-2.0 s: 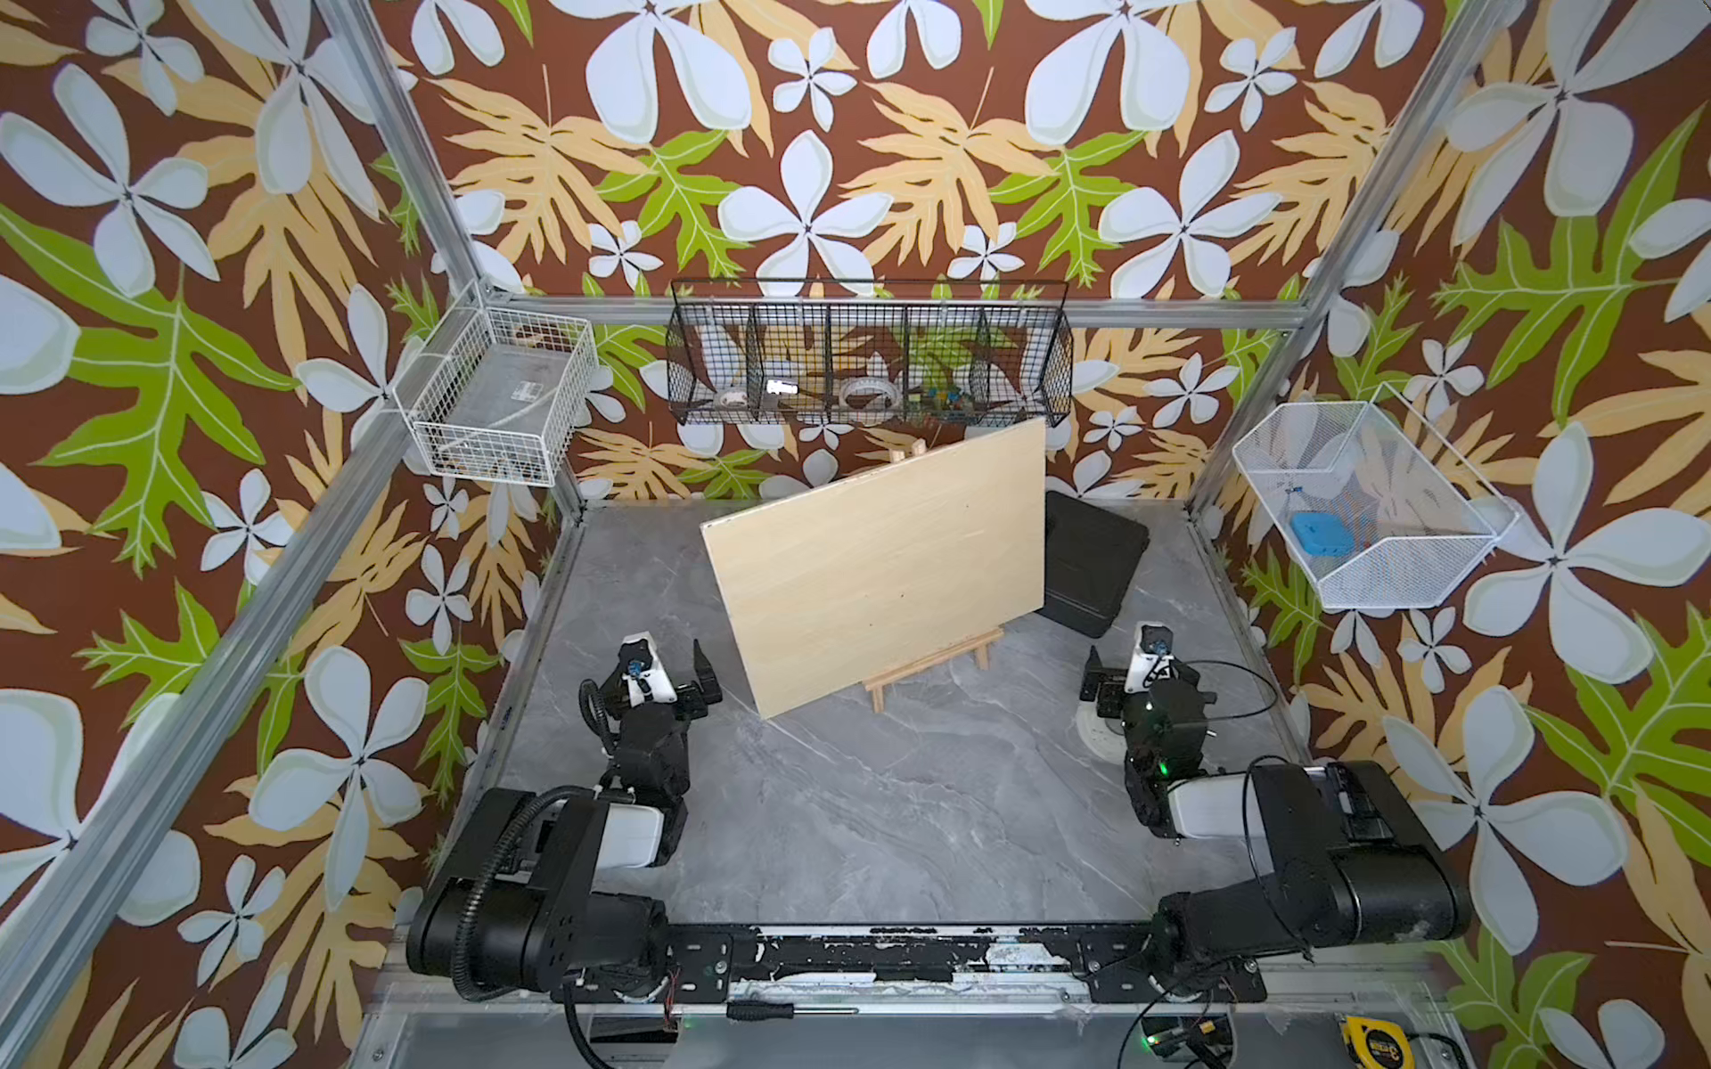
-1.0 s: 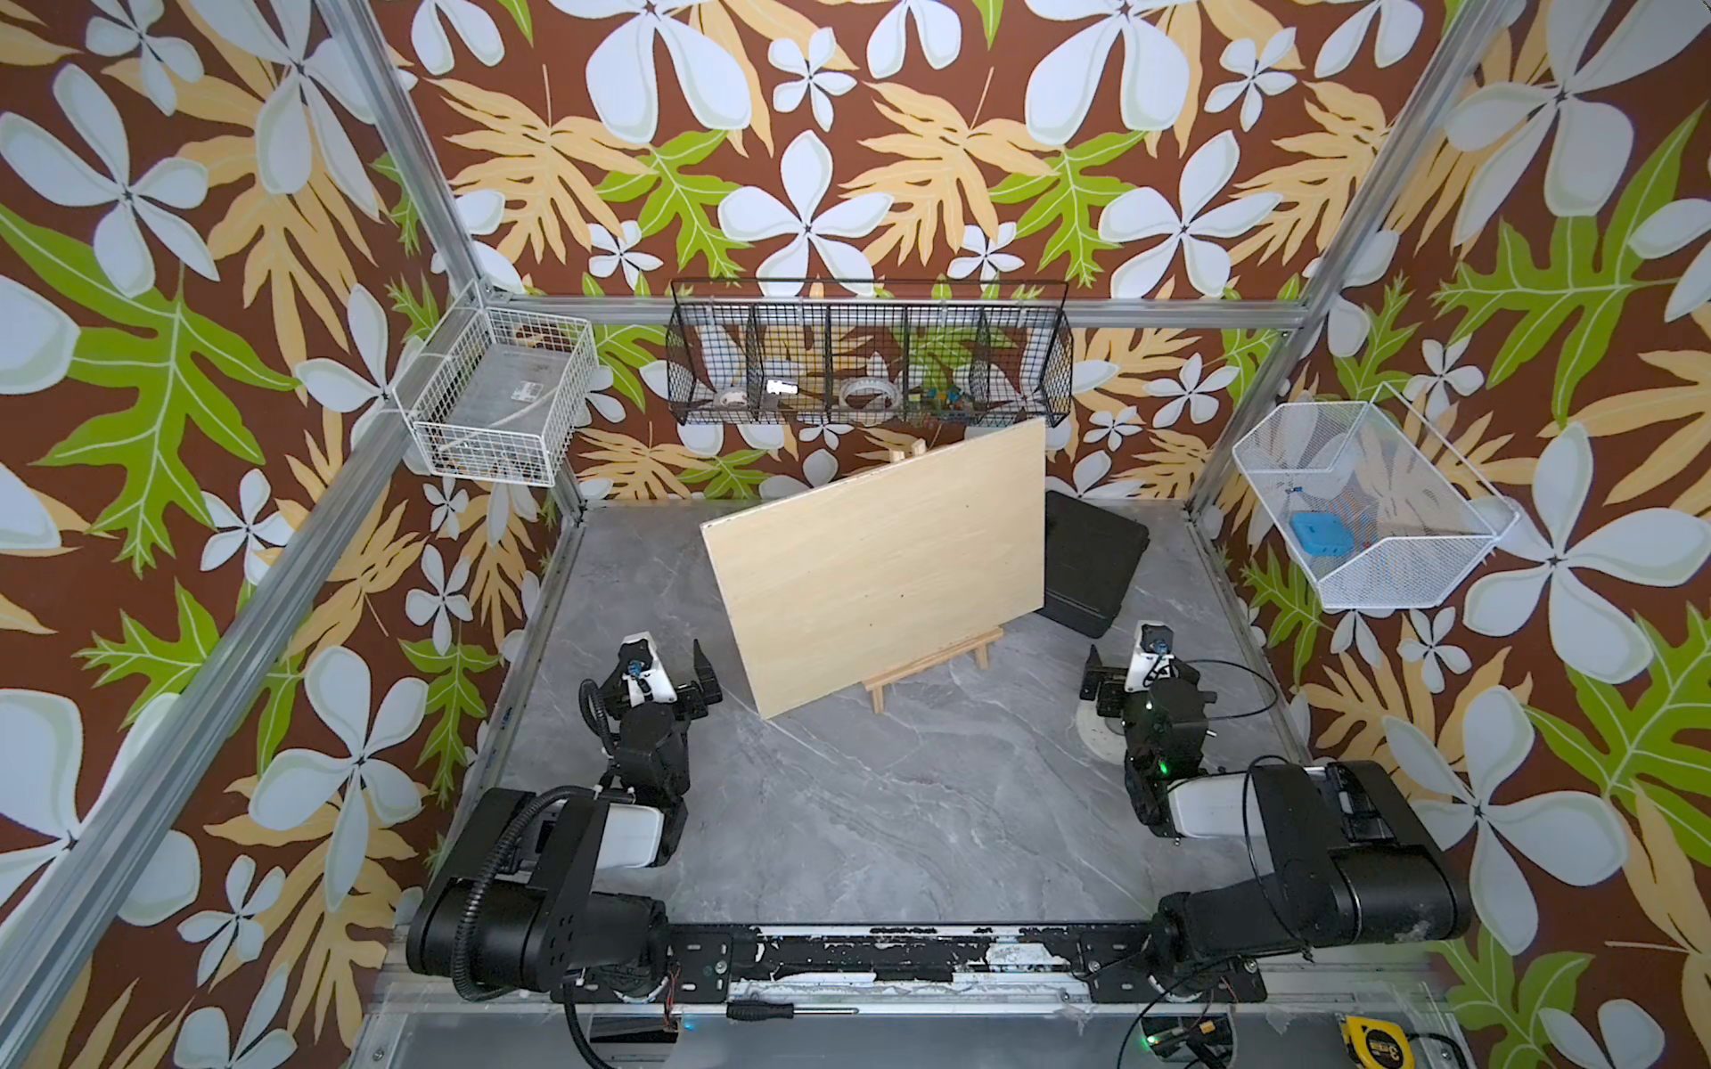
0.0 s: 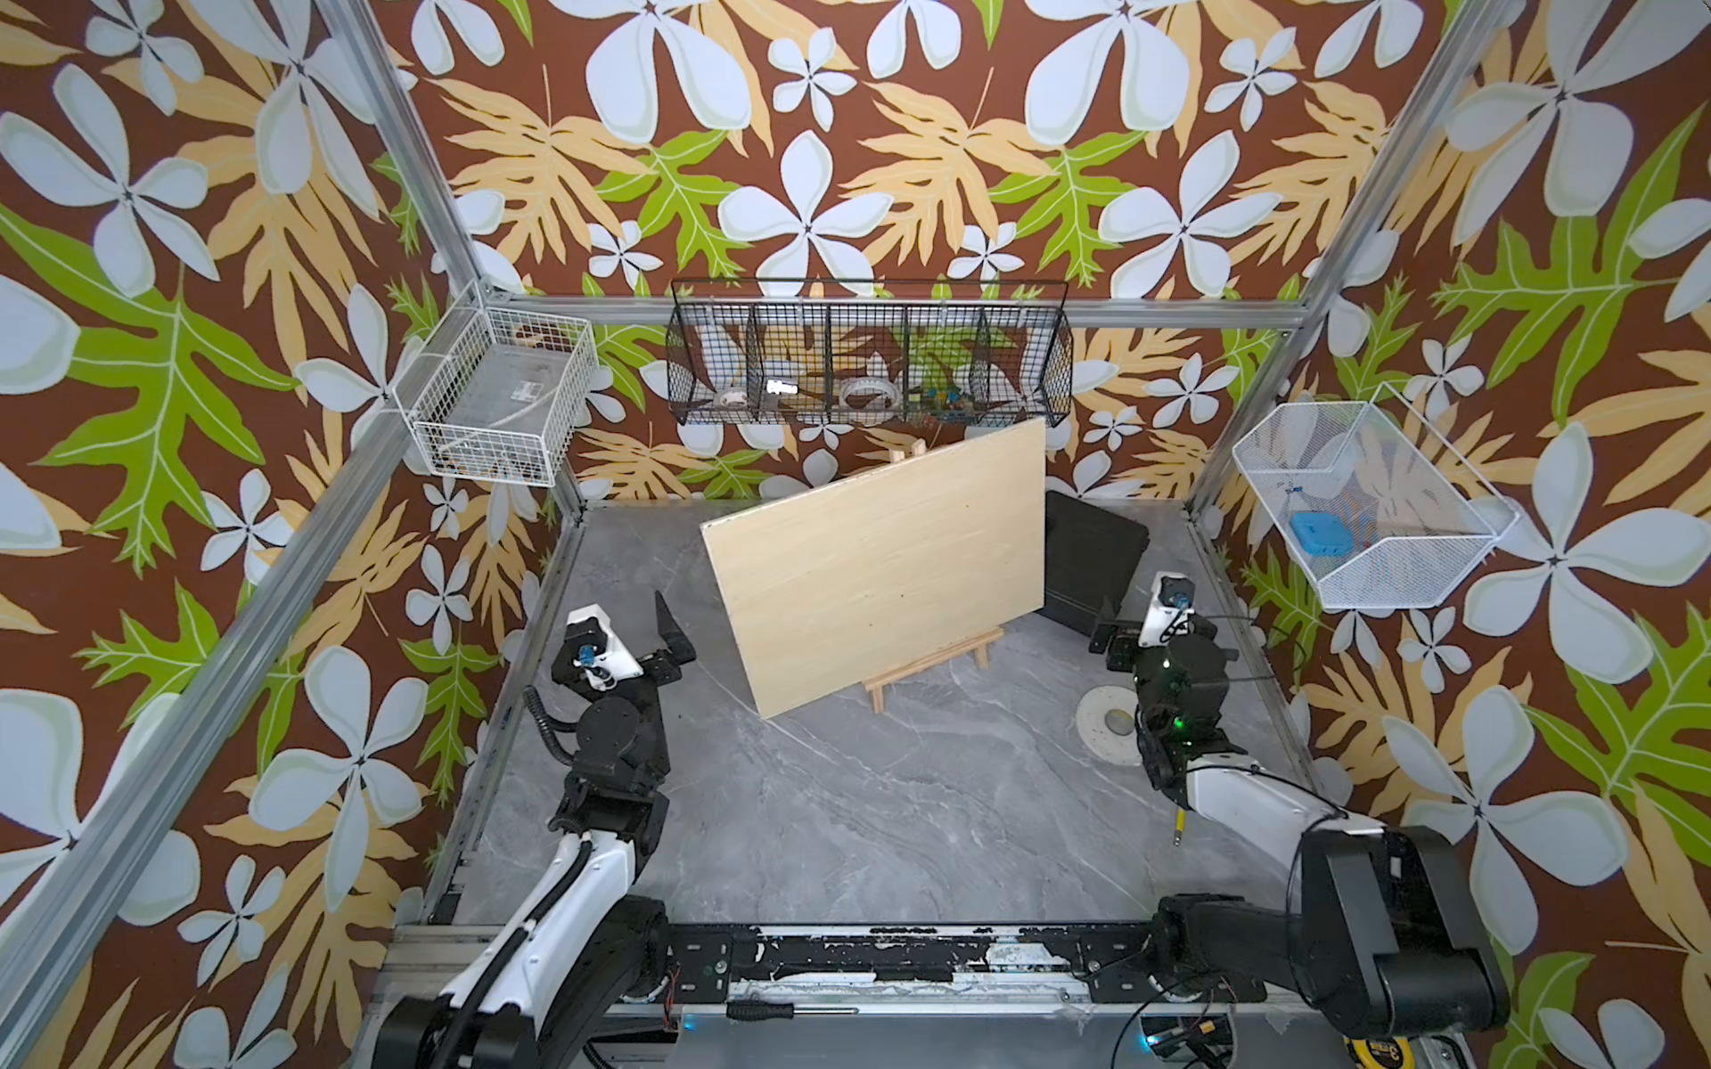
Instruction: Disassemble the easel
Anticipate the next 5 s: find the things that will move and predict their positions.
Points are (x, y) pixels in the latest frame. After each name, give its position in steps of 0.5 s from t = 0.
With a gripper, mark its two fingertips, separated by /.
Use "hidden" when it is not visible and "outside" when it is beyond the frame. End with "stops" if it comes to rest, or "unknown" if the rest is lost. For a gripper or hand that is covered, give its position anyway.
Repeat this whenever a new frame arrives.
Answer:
light plywood board: (885, 564) (885, 564) (884, 566) (883, 568) (882, 573) (893, 593) (893, 596) (897, 547) (903, 485) (921, 482) (882, 503)
robot's left gripper: (579, 620)/(656, 596) (640, 585)/(721, 602) (713, 595)/(755, 611) (744, 584)/(762, 597) (762, 596)/(765, 602) (766, 600)/(768, 604) (751, 581)/(753, 584) (743, 563)/(744, 566) (717, 512)/(717, 512) (723, 510)/(721, 509) (694, 553)/(691, 550)
robot's right gripper: (1106, 602)/(1178, 608) (1103, 551)/(1163, 551) (1033, 516)/(1080, 506) (1020, 514)/(1058, 504) (1016, 527)/(1052, 518) (1017, 546)/(1055, 537) (1038, 533)/(1079, 526) (1066, 525)/(1109, 523) (1074, 536)/(1106, 549) (1009, 534)/(1022, 546) (957, 529)/(962, 535)

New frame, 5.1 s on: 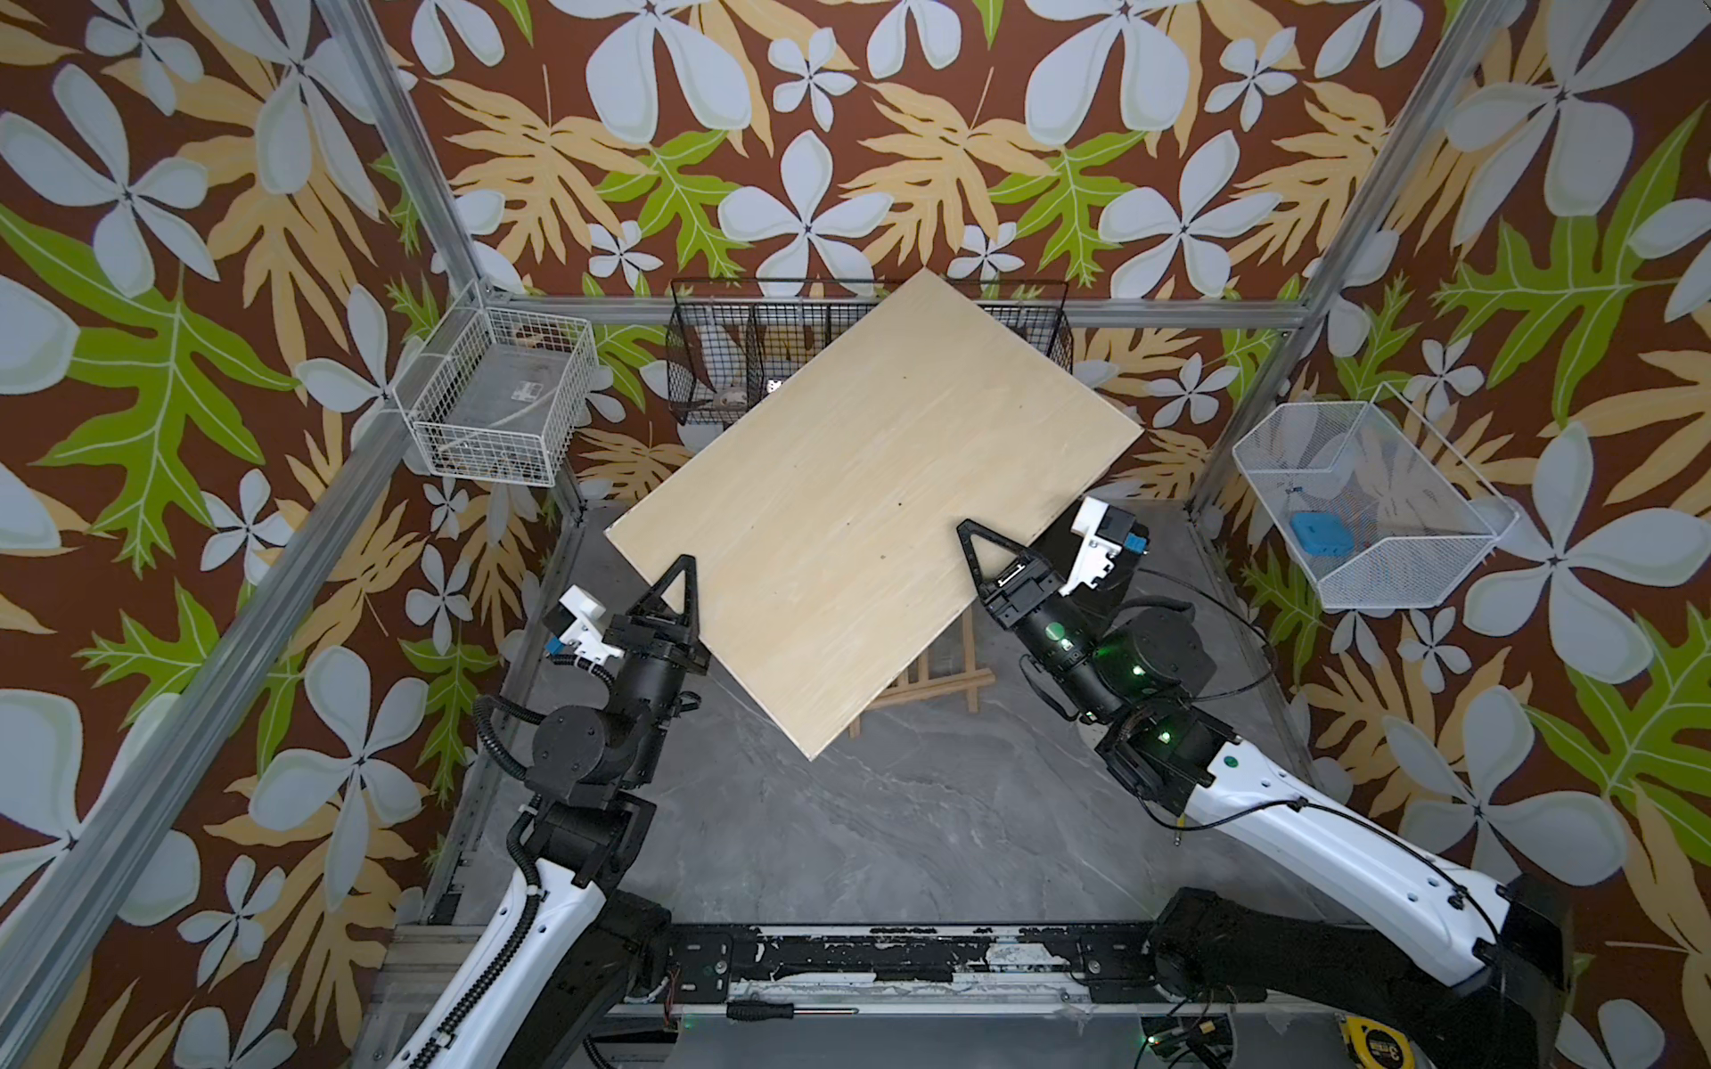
light plywood board: (872, 508) (844, 486) (828, 470) (810, 458) (781, 505) (752, 552) (754, 615) (703, 636) (660, 647) (645, 676) (637, 681)
robot's left gripper: (688, 559)/(685, 557) (664, 572)/(659, 567) (674, 614)/(675, 599) (651, 639)/(679, 623) (608, 670)/(657, 653) (566, 648)/(619, 630) (616, 646)/(664, 636) (620, 651)/(666, 641) (624, 660)/(671, 649) (629, 664)/(676, 649) (636, 654)/(681, 637)
robot's right gripper: (962, 524)/(966, 530) (954, 509)/(954, 511) (927, 485)/(928, 486) (905, 449)/(907, 450) (872, 446)/(875, 448) (827, 494)/(830, 496) (809, 566)/(813, 567) (753, 584)/(757, 585) (701, 597)/(705, 598) (688, 624)/(692, 626) (690, 628)/(693, 630)

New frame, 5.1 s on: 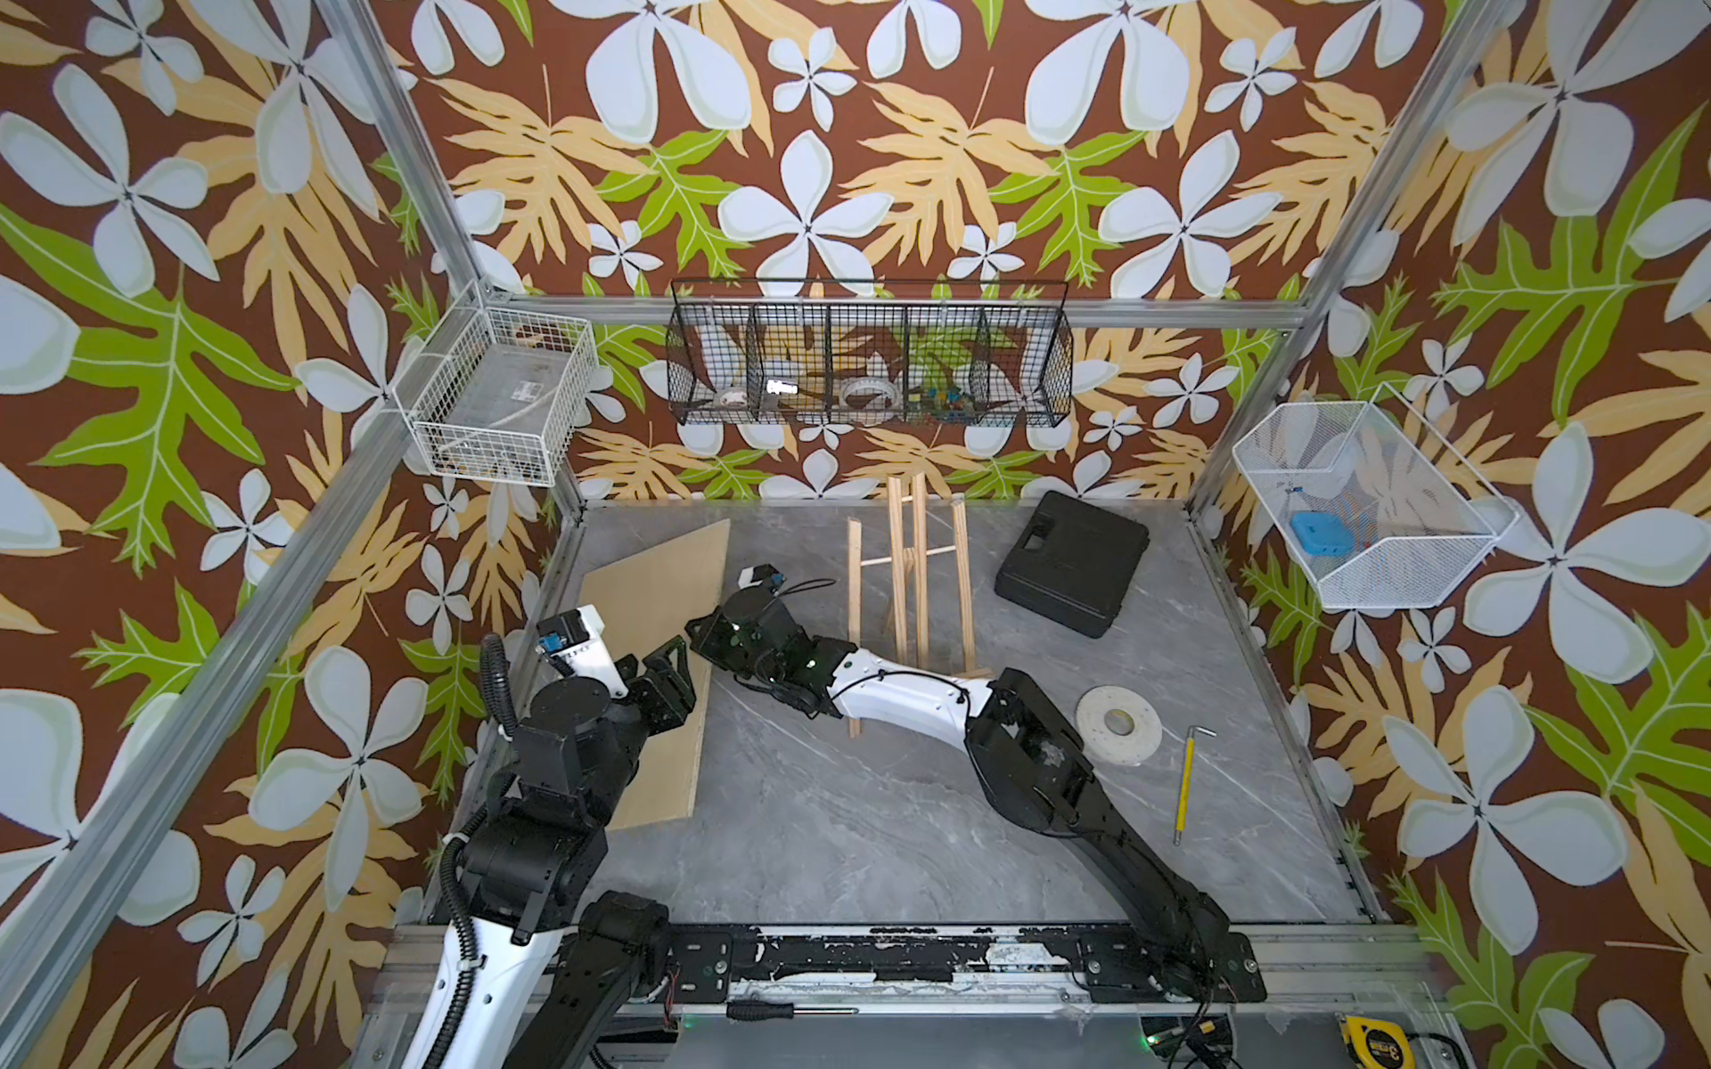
small wooden easel: (909, 607) (909, 607) (909, 607) (909, 607) (909, 607) (909, 607) (910, 607) (922, 607) (903, 612) (871, 618) (859, 618)
robot's left gripper: (637, 658)/(683, 642) (634, 669)/(682, 652) (632, 674)/(682, 657) (631, 671)/(681, 653) (682, 645)/(723, 645) (772, 640)/(801, 642) (788, 630)/(814, 631) (779, 640)/(807, 641) (774, 624)/(803, 623) (788, 602)/(812, 598) (805, 624)/(819, 620)
robot's right gripper: (689, 628)/(692, 630) (696, 640)/(713, 647) (704, 633)/(732, 640) (696, 599)/(729, 601) (785, 578)/(822, 566) (985, 574)/(1023, 570) (958, 600)/(997, 590) (966, 591)/(977, 587) (967, 577)/(974, 574) (902, 583)/(908, 577) (887, 587)/(893, 582)

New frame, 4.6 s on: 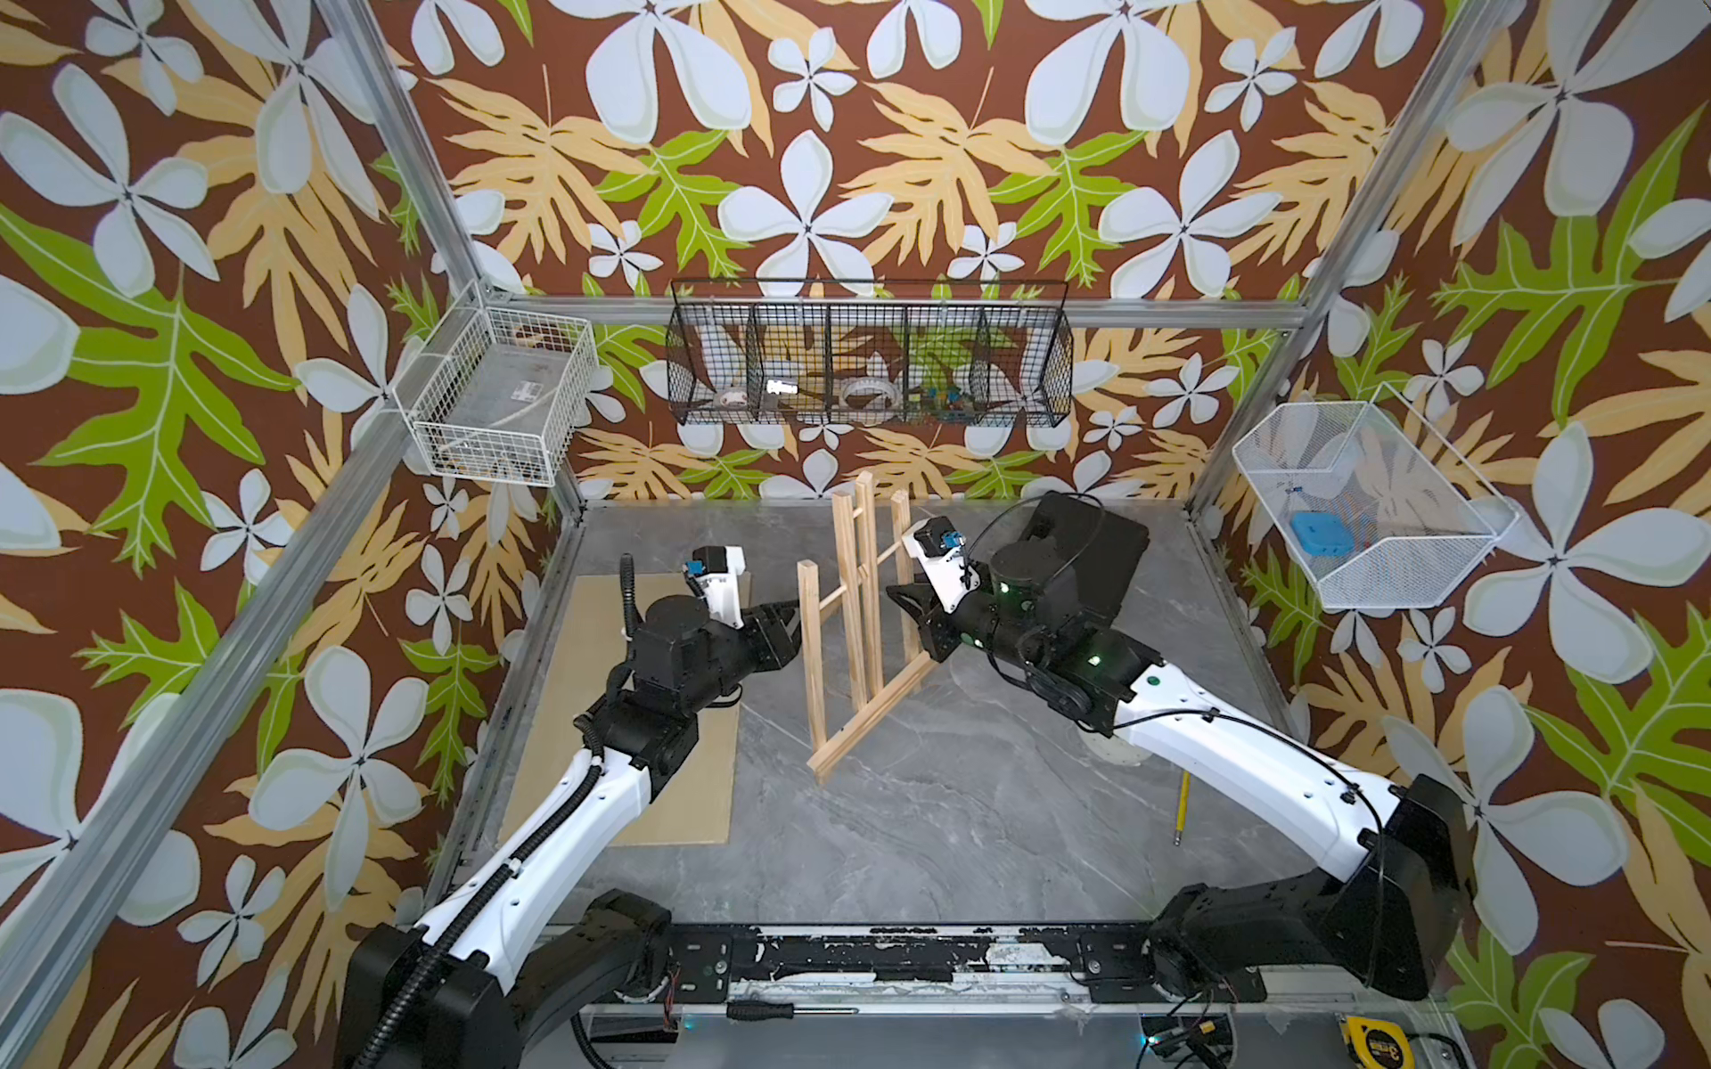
small wooden easel: (861, 623) (858, 617) (853, 608) (850, 607) (856, 605) (859, 589) (874, 567) (876, 572) (861, 579) (817, 572) (807, 580)
robot's left gripper: (793, 608)/(813, 604) (809, 625)/(822, 621) (822, 639)/(834, 634) (829, 645)/(841, 641) (845, 650)/(857, 647) (796, 621)/(825, 617) (771, 628)/(802, 640) (822, 619)/(840, 628) (823, 617)/(829, 619) (793, 606)/(799, 606) (783, 612)/(788, 610)
robot's right gripper: (893, 587)/(899, 582) (887, 585)/(893, 580) (882, 576)/(888, 571) (876, 574)/(882, 569) (876, 576)/(882, 571) (890, 564)/(896, 561) (935, 542)/(942, 540) (911, 564)/(918, 561) (894, 565)/(919, 556) (906, 589)/(941, 584) (878, 660)/(904, 662)

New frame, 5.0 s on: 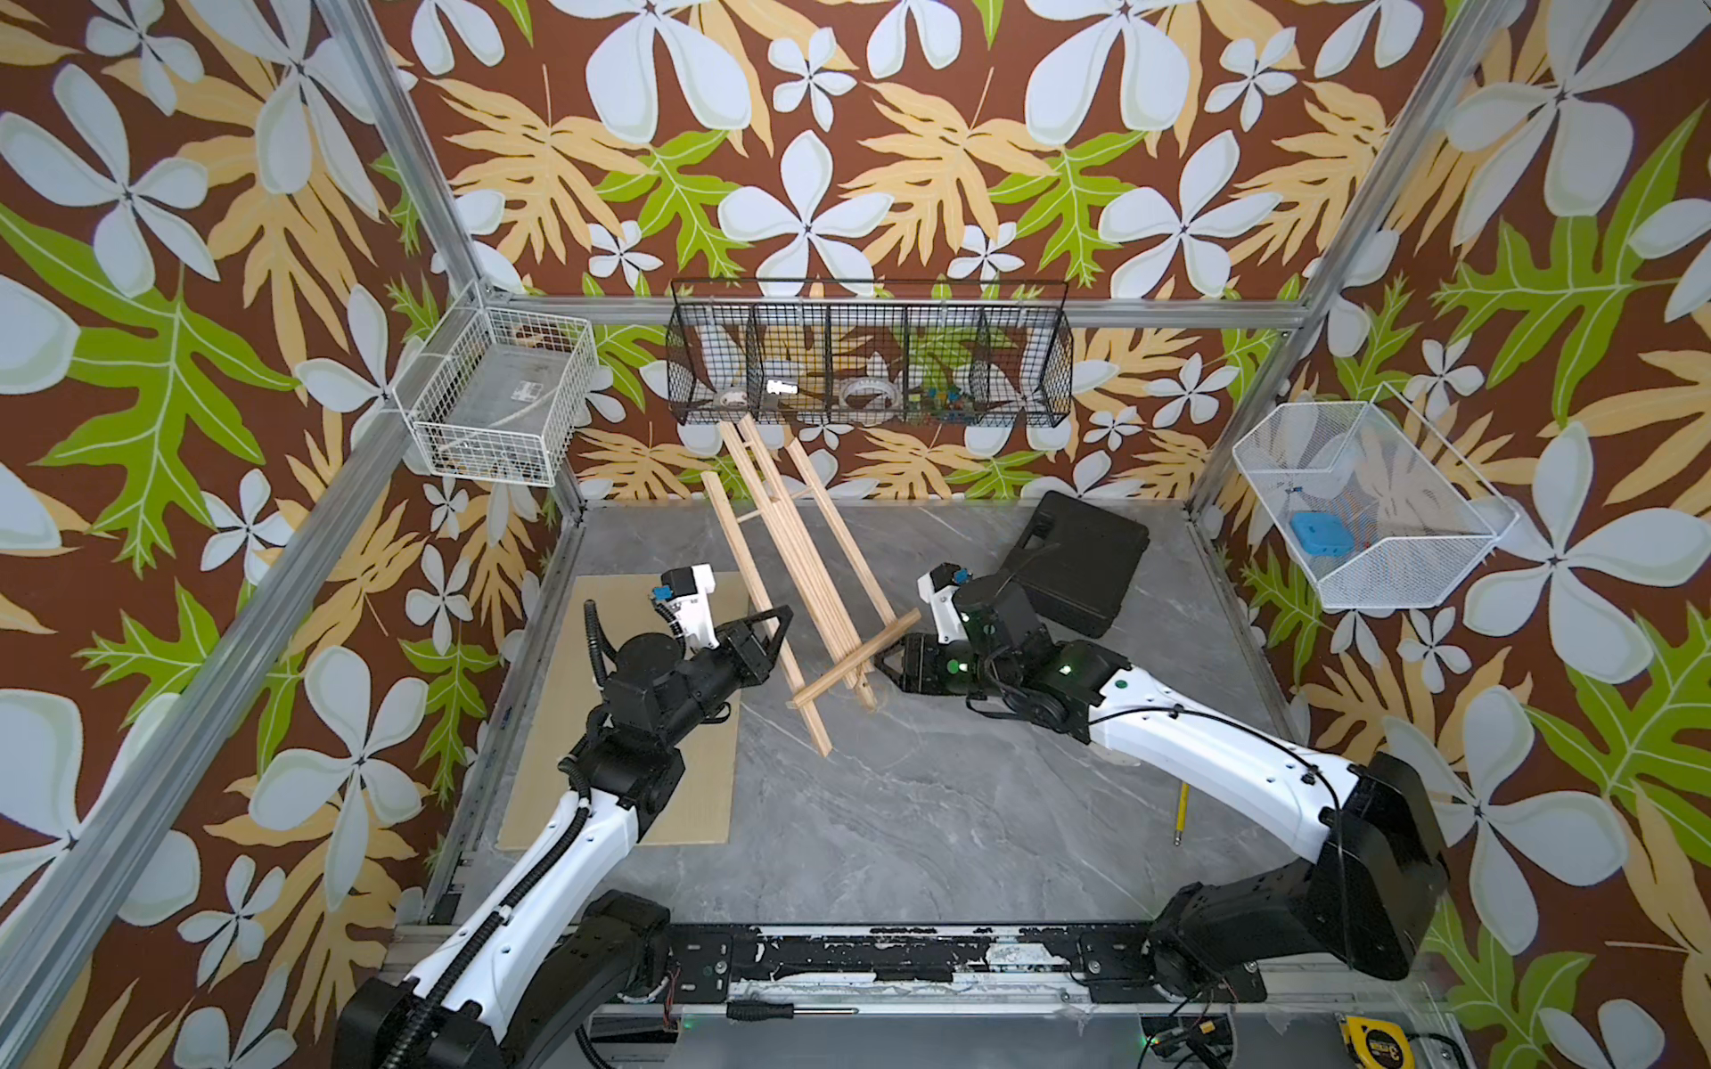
small wooden easel: (807, 580) (805, 583) (805, 583) (824, 585) (861, 655) (861, 703) (853, 710) stops
robot's left gripper: (783, 612)/(788, 610) (781, 610)/(786, 608) (780, 610)/(785, 608) (790, 613)/(795, 611) (826, 662)/(831, 661) (824, 698)/(829, 696) (810, 707)/(816, 703) (778, 695)/(797, 687) (725, 610)/(759, 605) (612, 602)/(689, 593) (605, 665)/(675, 647)
robot's right gripper: (878, 660)/(904, 662) (867, 673)/(890, 675) (873, 680)/(874, 680) (883, 685)/(885, 686) (891, 687)/(913, 686) (901, 687)/(927, 686) (895, 703)/(914, 701) (891, 700)/(906, 698) (910, 619)/(935, 612) (1038, 583)/(1103, 577) (1106, 642)/(1179, 652)

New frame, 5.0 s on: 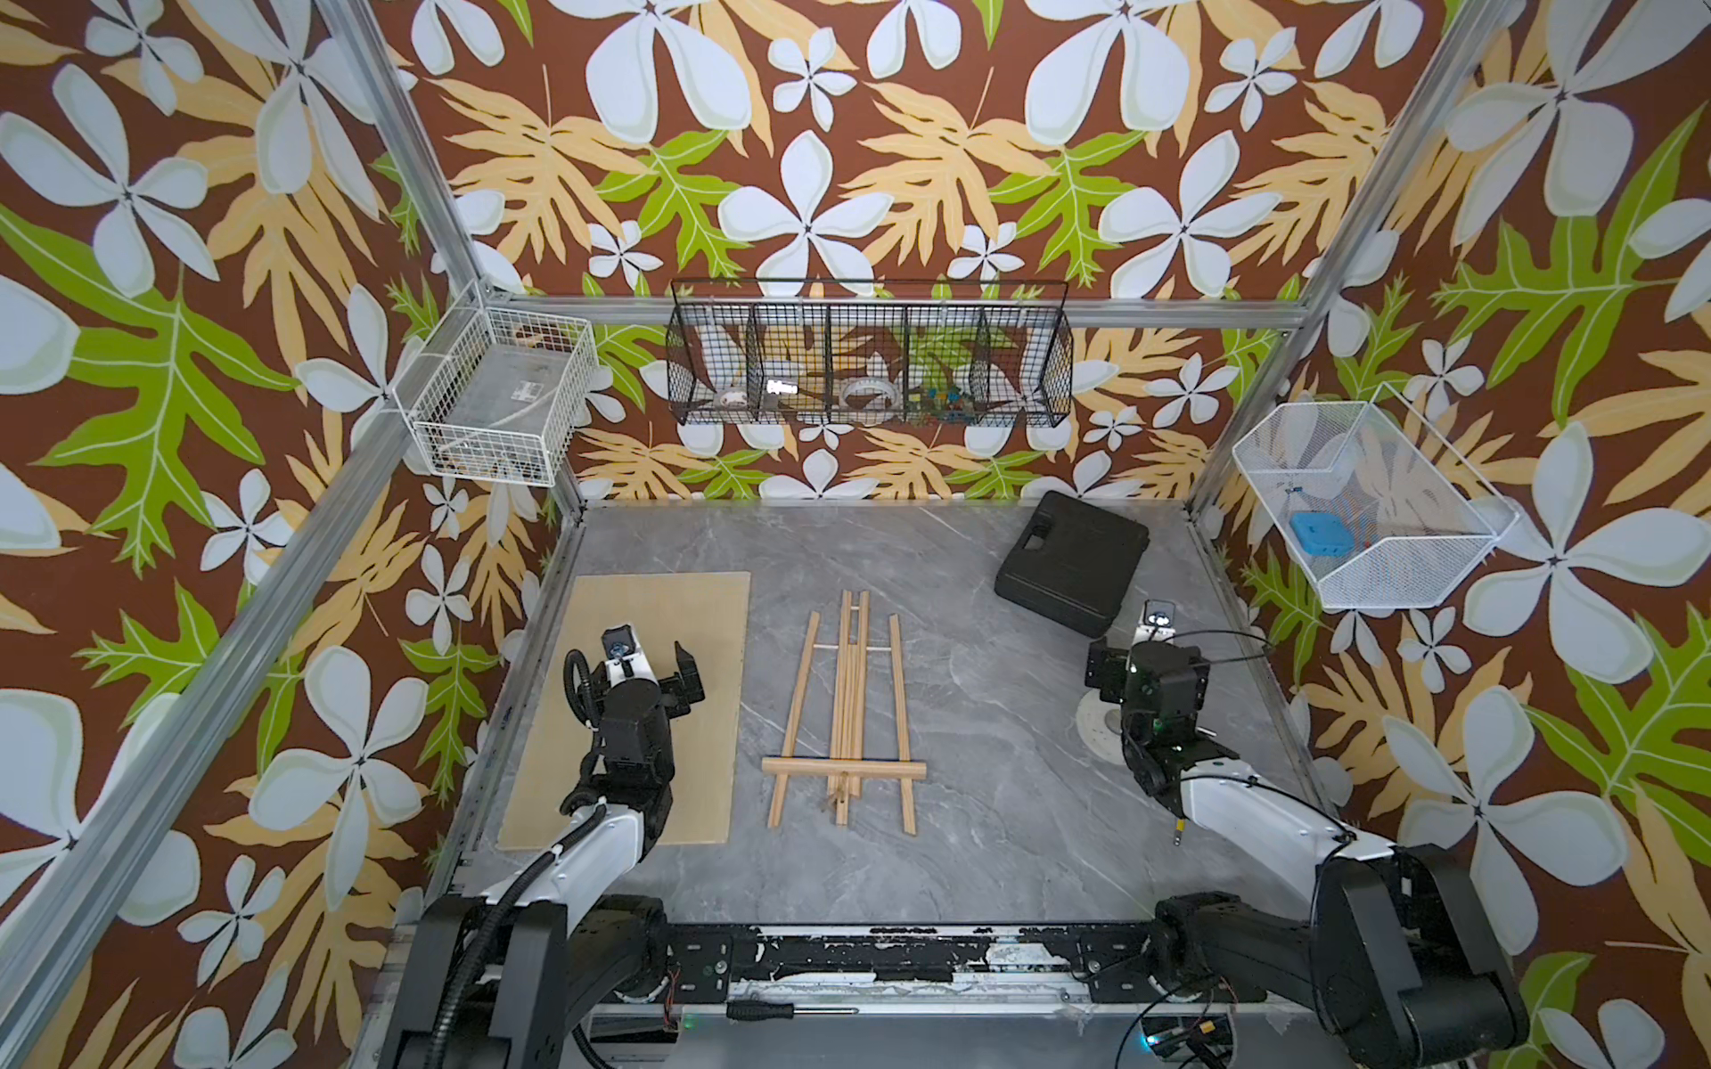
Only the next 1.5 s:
robot's left gripper: (605, 665)/(675, 647) (635, 657)/(701, 647) (642, 651)/(709, 645) unknown

